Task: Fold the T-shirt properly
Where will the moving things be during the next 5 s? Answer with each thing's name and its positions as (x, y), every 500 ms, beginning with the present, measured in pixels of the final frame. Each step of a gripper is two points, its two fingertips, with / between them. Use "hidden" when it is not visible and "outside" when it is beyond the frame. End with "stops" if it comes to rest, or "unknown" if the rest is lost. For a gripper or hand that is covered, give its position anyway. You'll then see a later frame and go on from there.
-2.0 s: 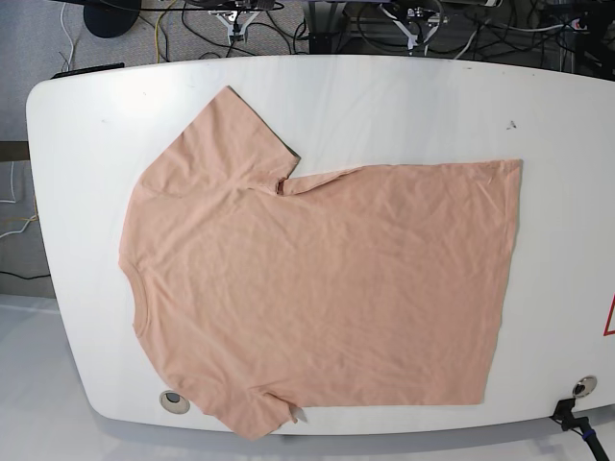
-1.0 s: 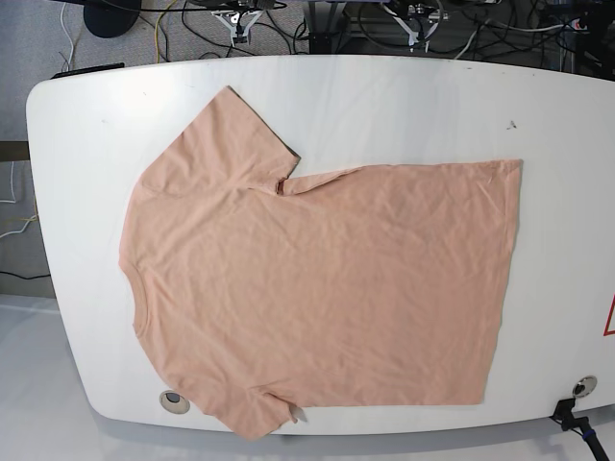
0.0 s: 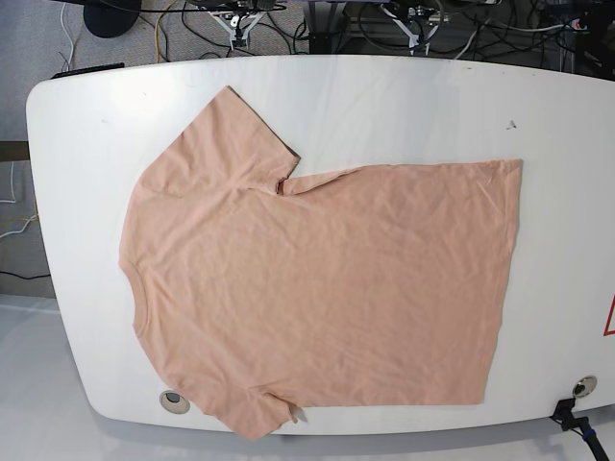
robot's left gripper: (408, 21)/(408, 21) (410, 21)/(409, 21) (411, 21)/(410, 21) (410, 21)/(410, 21) (410, 25)/(410, 25) (413, 28)/(407, 28) (411, 26)/(409, 25) (407, 24)/(405, 24) (408, 24)/(406, 24) (410, 21)/(407, 21) (429, 2)/(427, 2)
robot's right gripper: (245, 14)/(245, 14) (245, 16)/(245, 16) (246, 16)/(245, 16) (246, 15)/(246, 15) (247, 12)/(247, 12) (247, 13)/(247, 13) (247, 11)/(247, 11) (248, 18)/(248, 18) (247, 17)/(247, 17) (248, 21)/(248, 21) outside

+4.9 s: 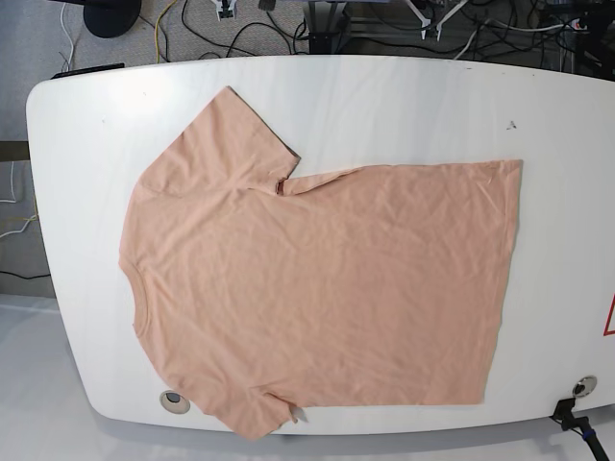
robot's left gripper: (423, 12)/(421, 11) outside outside (453, 28)/(451, 27) (482, 61)/(469, 55) (487, 101)/(471, 95) (489, 131)/(469, 124) stops
robot's right gripper: outside outside outside (137, 38)/(137, 38) (124, 88)/(123, 88) (121, 121)/(121, 121) (120, 132)/(120, 132) (114, 138)/(113, 138) (137, 157)/(121, 156) (144, 159)/(127, 157) (147, 154)/(130, 151)

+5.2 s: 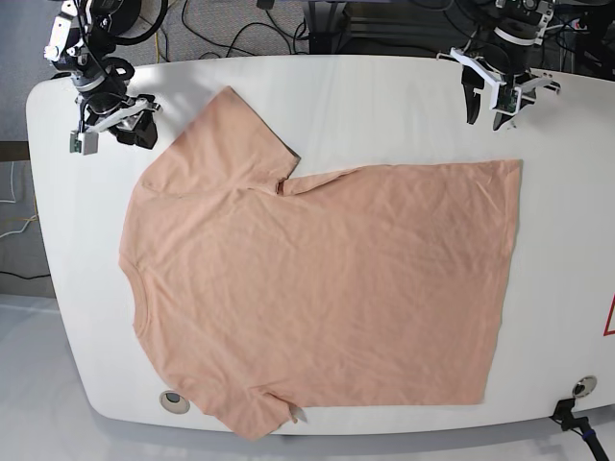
robot's left gripper: (493, 132)/(473, 127) (493, 129)/(473, 125) (497, 128)/(477, 126) (498, 128)/(479, 127) (503, 131)/(483, 130) (576, 150)/(557, 155) (567, 153)/(556, 162) (550, 171)/(538, 179) (540, 173)/(527, 180) (525, 175)/(513, 181) (511, 171)/(511, 171)
robot's right gripper: (149, 153)/(133, 149) (155, 148)/(144, 141) (161, 153)/(150, 146) (180, 156)/(170, 150) (202, 149)/(201, 149) (203, 148)/(202, 148) (202, 148)/(202, 148) (202, 148)/(202, 148) (203, 148)/(202, 148) (203, 149)/(202, 149) (204, 143)/(203, 143)

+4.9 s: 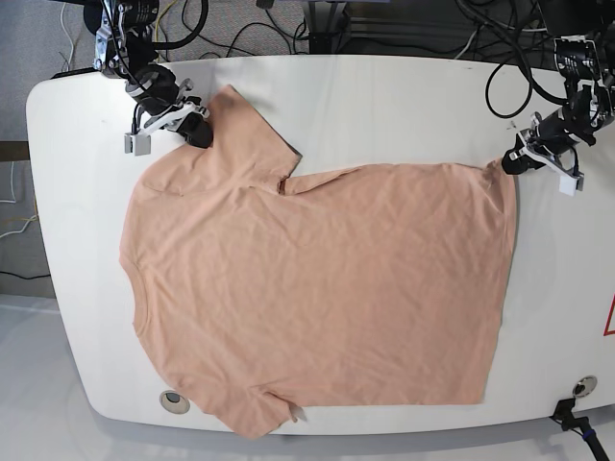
peach T-shirt: (307, 274) (305, 245) (308, 213) (308, 206) (307, 217) (309, 236) (313, 253) (315, 260) (306, 258) stops
robot's left gripper: (511, 173)/(511, 174) (522, 148)/(522, 148) (540, 120)/(539, 120) (537, 114)/(537, 114) (545, 152)/(544, 152) (551, 173)/(550, 173) (556, 206)/(555, 207) (565, 227)/(564, 227) stops
robot's right gripper: (203, 148)/(203, 148) (190, 118)/(190, 118) (169, 98)/(169, 98) (174, 93)/(173, 93) (171, 116)/(171, 116) (169, 158)/(168, 158) (166, 191)/(166, 191) (163, 217)/(163, 217) (186, 235)/(185, 235) (185, 267)/(184, 267) (206, 276)/(199, 276)

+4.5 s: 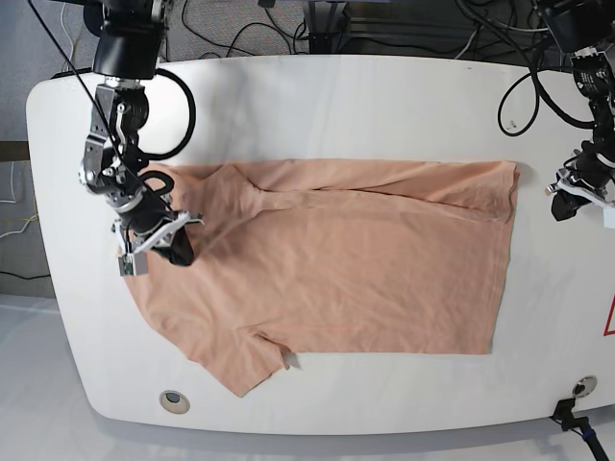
peach T-shirt: (306, 260) (306, 261) (306, 261) (305, 258) (303, 253) (302, 241) (300, 224) (296, 212) (289, 210) stops
robot's left gripper: (562, 223)/(562, 223) (564, 222)/(563, 223) (554, 218)/(535, 222) (517, 215)/(512, 216) (490, 181)/(487, 181) (485, 146)/(485, 146) (484, 129)/(484, 129) (501, 114)/(501, 114) (501, 117)/(501, 117) (501, 116)/(499, 116) (504, 122)/(503, 122)
robot's right gripper: (185, 267)/(184, 267) (206, 276)/(199, 276) (211, 270)/(198, 270) (197, 260)/(196, 260) (199, 220)/(199, 220) (199, 180)/(198, 180) (196, 165)/(196, 165) (184, 150)/(184, 150) (176, 146)/(176, 146) stops

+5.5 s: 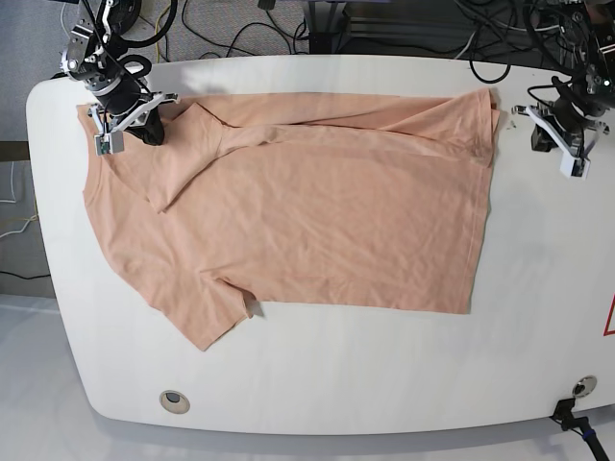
peach T-shirt: (275, 205) (275, 205) (275, 205) (275, 205) (275, 205) (275, 205) (275, 205) (277, 204) (283, 199) (289, 193) (289, 193)
robot's left gripper: (537, 157)/(536, 157) (527, 153)/(526, 152) (530, 158)/(529, 157) (523, 146)/(504, 136) (526, 140)/(501, 127) (510, 125)/(486, 113) (498, 126)/(474, 115) (490, 121)/(488, 120) (491, 106)/(489, 106) (499, 101)/(497, 101) (499, 102)/(498, 101)
robot's right gripper: (157, 150)/(156, 150) (148, 148)/(148, 148) (146, 150)/(146, 150) (143, 160)/(143, 160) (144, 160)/(144, 160) (147, 159)/(147, 159) (149, 157)/(149, 157) (149, 157)/(149, 157) (156, 142)/(156, 142) (123, 145)/(113, 145) (113, 120)/(81, 118)

